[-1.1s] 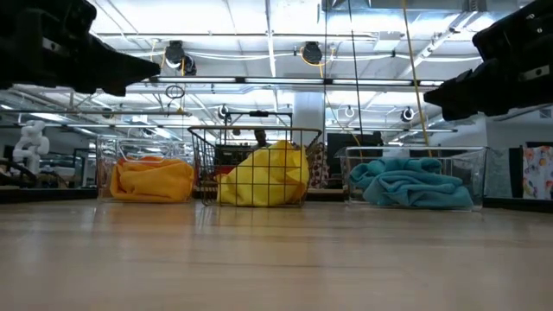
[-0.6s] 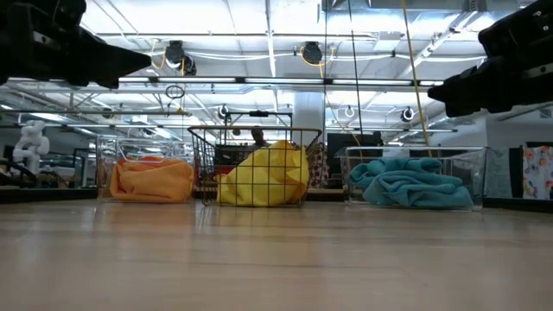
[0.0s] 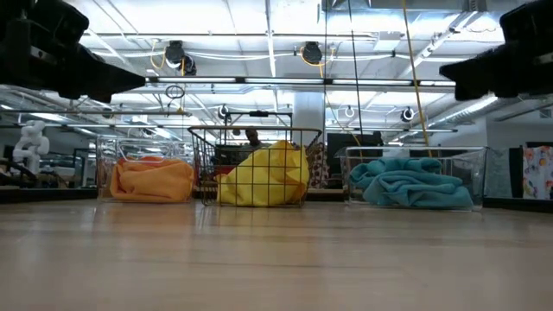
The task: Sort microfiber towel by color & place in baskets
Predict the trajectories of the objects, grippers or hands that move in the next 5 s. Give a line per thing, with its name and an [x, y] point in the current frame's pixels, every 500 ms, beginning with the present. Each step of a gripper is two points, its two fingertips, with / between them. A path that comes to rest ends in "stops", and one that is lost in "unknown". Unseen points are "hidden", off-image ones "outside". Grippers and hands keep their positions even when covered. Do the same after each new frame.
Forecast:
robot's left gripper: [142, 82]/[142, 82] [141, 89]/[141, 89] [141, 89]/[141, 89] [146, 95]/[146, 95] [143, 70]/[143, 70] [151, 87]/[151, 87] [145, 76]/[145, 75] [135, 75]/[135, 75] [132, 73]/[132, 73] stops
robot's right gripper: [441, 71]/[441, 71] [446, 72]/[446, 72] [464, 59]/[464, 59] [442, 75]/[442, 75] stops

